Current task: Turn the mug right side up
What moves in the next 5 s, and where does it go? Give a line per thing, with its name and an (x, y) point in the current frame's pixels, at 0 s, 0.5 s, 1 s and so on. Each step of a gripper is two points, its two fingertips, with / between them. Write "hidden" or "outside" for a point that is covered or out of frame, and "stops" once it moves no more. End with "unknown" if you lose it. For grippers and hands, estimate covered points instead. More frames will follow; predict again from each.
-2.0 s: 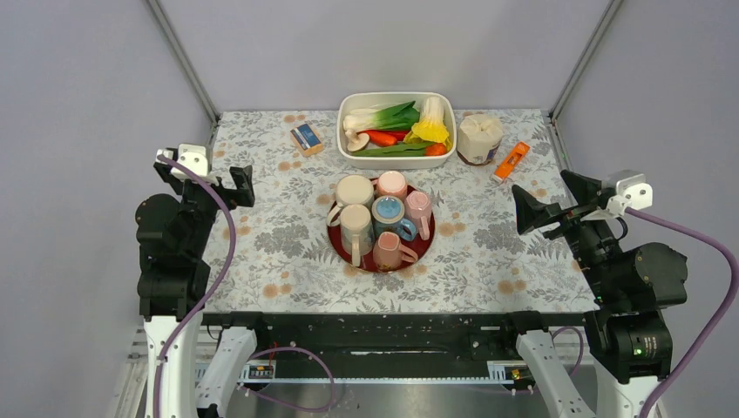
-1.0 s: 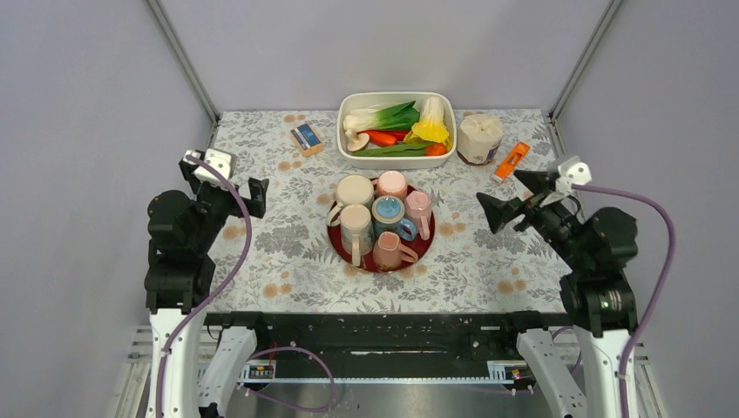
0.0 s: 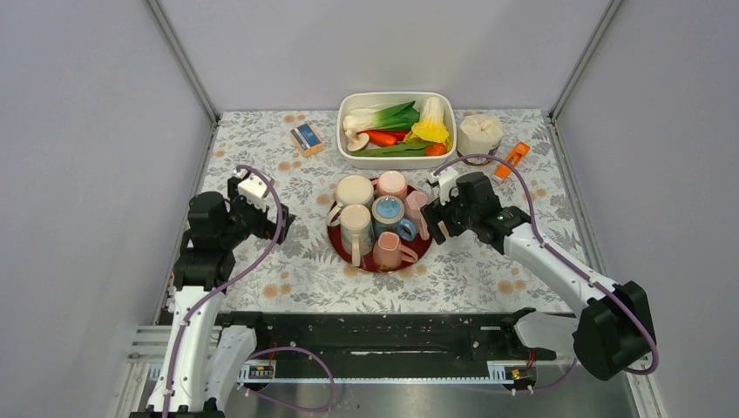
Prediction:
light pink faceted mug: (418, 211) (418, 211) (418, 211) (418, 211) (418, 211) (417, 208) (419, 192) (420, 158) (431, 117) (416, 119) (412, 123)
robot's left gripper: (263, 197)/(295, 215) (264, 199)/(295, 216) (264, 198)/(295, 215) (265, 198)/(295, 216) (265, 198)/(295, 216) (264, 198)/(295, 216) (264, 198)/(295, 215) (281, 161)/(309, 184) (364, 155)/(368, 171) (392, 167)/(387, 171) (395, 168)/(390, 169)
robot's right gripper: (429, 230)/(453, 213) (424, 224)/(446, 211) (420, 226)/(438, 216) (422, 224)/(434, 217) (421, 224)/(431, 218) (423, 222)/(428, 219) (428, 210)/(433, 207) (429, 175)/(435, 171) (441, 138)/(446, 136) (423, 136)/(425, 136) (418, 141)/(419, 141)

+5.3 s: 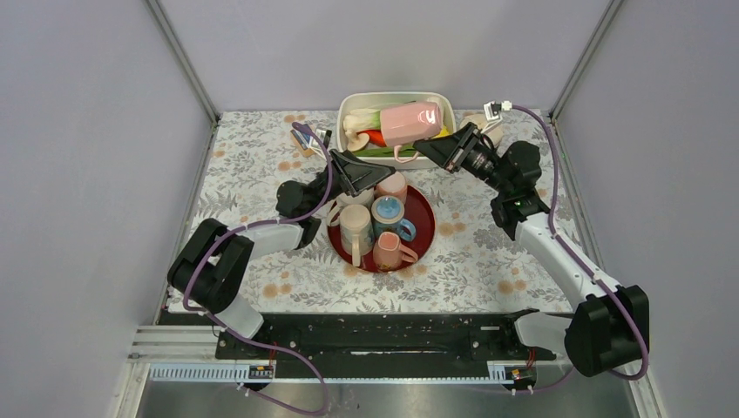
light pink faceted mug: (410, 126) (394, 135) (390, 137) (387, 137) (384, 137) (381, 137) (379, 137) (377, 136) (376, 137) (375, 137) (367, 131)
robot's left gripper: (395, 168)/(390, 168) (392, 164)/(387, 164) (387, 161)/(383, 161) (383, 160)/(380, 159) (378, 158)/(377, 158) (373, 155)/(371, 154) stops
robot's right gripper: (414, 143)/(416, 143) (398, 154)/(400, 154) (395, 156)/(396, 155) (390, 158)/(391, 157) (385, 161)/(387, 160) (378, 162)/(380, 161) stops

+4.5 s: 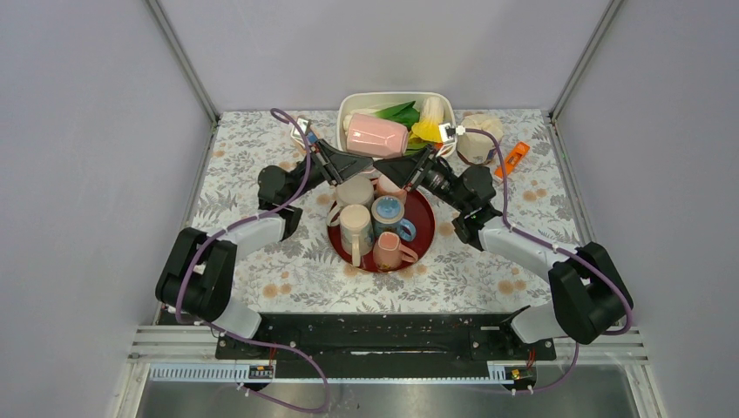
light pink faceted mug: (375, 137) (367, 130) (347, 122) (306, 121) (266, 142) (257, 154) stops
robot's left gripper: (373, 158)/(373, 158) (371, 157)/(371, 158) (343, 138)/(344, 139) (297, 132)/(301, 133) (251, 161)/(256, 161) (249, 165)/(253, 165) (251, 166)/(256, 167) (254, 168)/(259, 168) (254, 166)/(262, 167) (246, 156)/(268, 158) (238, 145)/(270, 152)
robot's right gripper: (374, 163)/(376, 162) (373, 164)/(375, 162) (369, 196)/(376, 180) (402, 212)/(419, 180) (425, 220)/(447, 189) (431, 220)/(453, 190) (434, 220)/(457, 191) (435, 219)/(457, 189) (435, 219)/(457, 190) (434, 221)/(455, 191) (426, 223)/(443, 196)

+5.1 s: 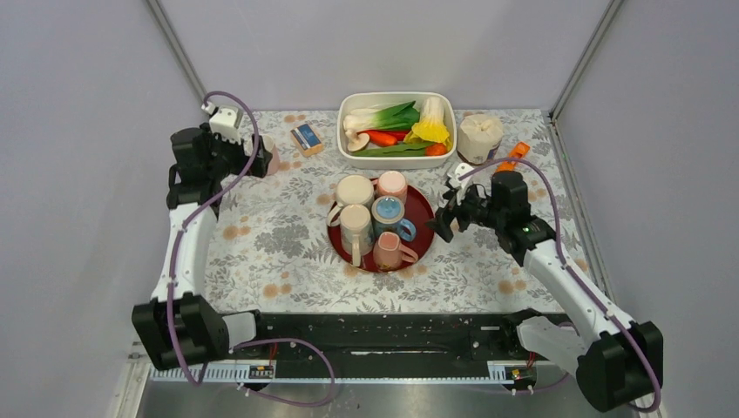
blue butterfly mug: (390, 217) (390, 217) (390, 217) (389, 216) (390, 212) (392, 202) (394, 180) (415, 122) (417, 116) (415, 119) (404, 127)
robot's left gripper: (238, 147)/(271, 154) (250, 186)/(281, 199) (251, 188)/(281, 201) (250, 189)/(280, 201) (250, 188)/(280, 200) (253, 187)/(283, 200) (262, 156)/(288, 173) (329, 148)/(339, 176) (379, 161)/(379, 170) (402, 160)/(398, 168) (404, 158)/(400, 164)
robot's right gripper: (424, 223)/(442, 196) (406, 228)/(417, 204) (401, 228)/(412, 210) (399, 228)/(407, 215) (401, 225)/(405, 220) (407, 213)/(410, 208) (406, 198)/(410, 193) (430, 134)/(434, 133) (430, 128)/(432, 129) (431, 134)/(431, 134) (416, 145)/(417, 145)

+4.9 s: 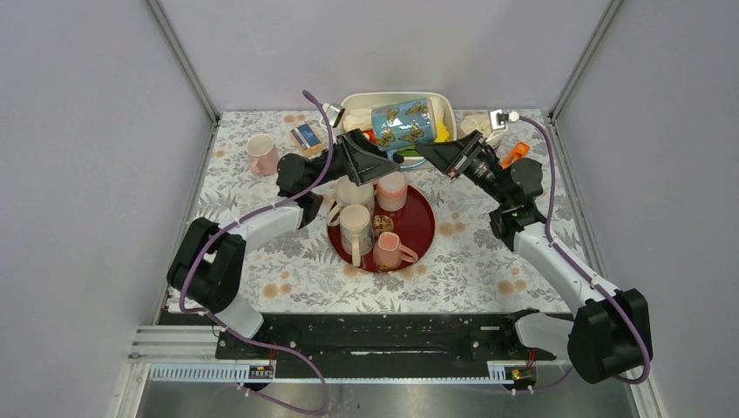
blue butterfly mug: (404, 127) (401, 128) (400, 130) (398, 130) (395, 130) (386, 127) (360, 127) (320, 147) (282, 168) (269, 193) (259, 200)
robot's left gripper: (404, 158)/(400, 164) (402, 158)/(398, 161) (396, 155)/(394, 156) (393, 152)/(391, 154) (388, 151)/(387, 153) (384, 151)/(383, 153) (347, 129)/(348, 131) (292, 138)/(296, 140) (270, 183)/(276, 186) (258, 204)/(264, 207) (246, 211)/(252, 213)
robot's right gripper: (416, 145)/(417, 145) (411, 148)/(412, 148) (406, 154)/(407, 153) (401, 157)/(403, 155) (396, 158)/(398, 156) (392, 159)/(394, 157) (388, 184)/(397, 166) (402, 194)/(418, 168) (413, 198)/(435, 169) (417, 203)/(439, 176) (419, 202)/(441, 175)

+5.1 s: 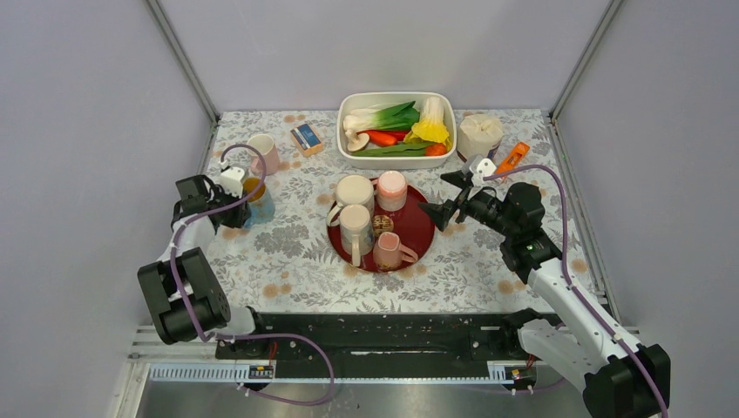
blue butterfly mug: (256, 201) (245, 199) stops
salmon flower mug: (390, 251) (390, 251) (390, 251) (390, 251) (390, 251) (390, 251) (390, 250) (390, 248) (393, 239) (400, 199) (421, 133)
robot's left gripper: (243, 211)/(249, 213) (233, 208)/(239, 210) (221, 200)/(241, 206) (210, 187)/(241, 197) (219, 172)/(252, 184) (252, 170)/(281, 184) (252, 175)/(281, 189) (252, 177)/(282, 190) (253, 177)/(282, 190) (277, 158)/(303, 178) (328, 126)/(343, 146)
robot's right gripper: (419, 202)/(441, 175) (420, 202)/(441, 175) (419, 202)/(441, 175) (418, 208)/(438, 180) (417, 216)/(432, 188) (406, 253)/(413, 225) (402, 254)/(408, 232) (404, 246)/(405, 244) (409, 243)/(410, 238) (417, 210)/(420, 205) (433, 142)/(437, 139)

